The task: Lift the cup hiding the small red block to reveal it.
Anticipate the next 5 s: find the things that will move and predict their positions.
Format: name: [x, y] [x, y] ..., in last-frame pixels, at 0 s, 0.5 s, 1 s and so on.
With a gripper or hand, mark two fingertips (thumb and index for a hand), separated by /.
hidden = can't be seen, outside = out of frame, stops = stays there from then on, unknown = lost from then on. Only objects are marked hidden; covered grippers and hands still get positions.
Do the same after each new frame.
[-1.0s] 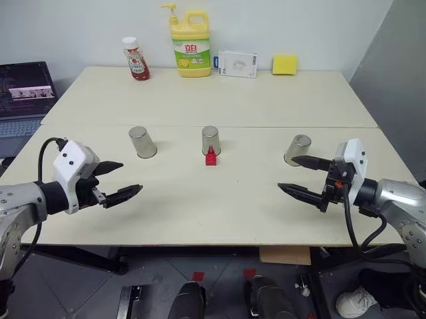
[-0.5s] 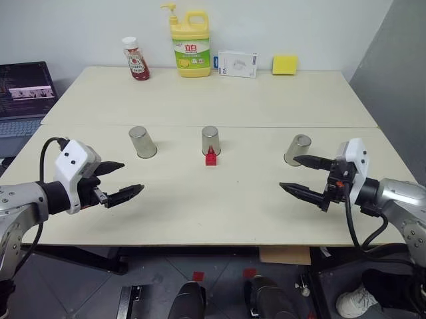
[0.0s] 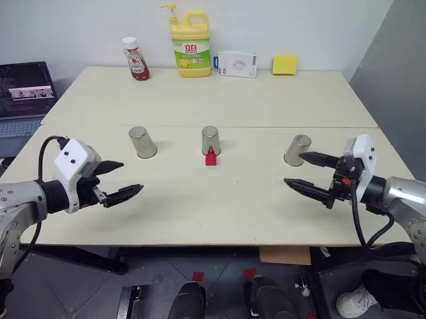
metal cup: [211, 140] [211, 140] [206, 140] [181, 140] [156, 139] [141, 139] [141, 139] [141, 139] [141, 139] [116, 118] [111, 142]
metal cup: [142, 142] [142, 142] [147, 142] [170, 142] [193, 143] [206, 143] stops
small red block: [211, 159] [211, 159] [211, 159] hidden hidden hidden hidden hidden hidden [152, 144] [152, 144]
left gripper: [124, 164]/[143, 186] [124, 165]/[143, 186] [123, 166]/[143, 186] [123, 164]/[144, 184] [124, 161]/[144, 182] [118, 153]/[141, 169] [124, 143]/[146, 154] [129, 134]/[151, 139] [132, 132]/[152, 136] [106, 112]/[126, 115] [101, 132]/[120, 135]
right gripper: [298, 155]/[284, 179] [297, 158]/[284, 183] [297, 158]/[283, 184] [295, 159]/[281, 184] [293, 160]/[279, 185] [285, 159]/[272, 186] [275, 158]/[263, 186] [264, 157]/[253, 187] [262, 157]/[252, 187] [262, 156]/[251, 185] [260, 154]/[250, 184]
hand on the left: outside outside [252, 120]/[230, 113] [221, 124]/[201, 115] [191, 127]/[172, 116] [220, 112]/[202, 105] outside outside outside outside outside

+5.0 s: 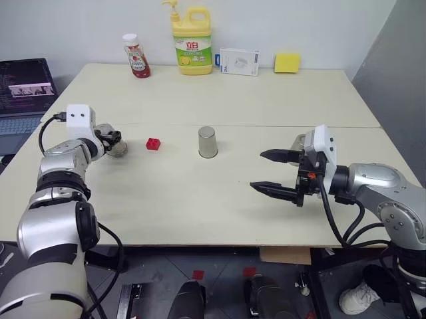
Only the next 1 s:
left gripper: [101, 132]/[120, 135] [88, 113]/[113, 114] [99, 136]/[119, 154]
right gripper: [260, 154]/[250, 184] [264, 151]/[252, 180] [287, 153]/[274, 181]

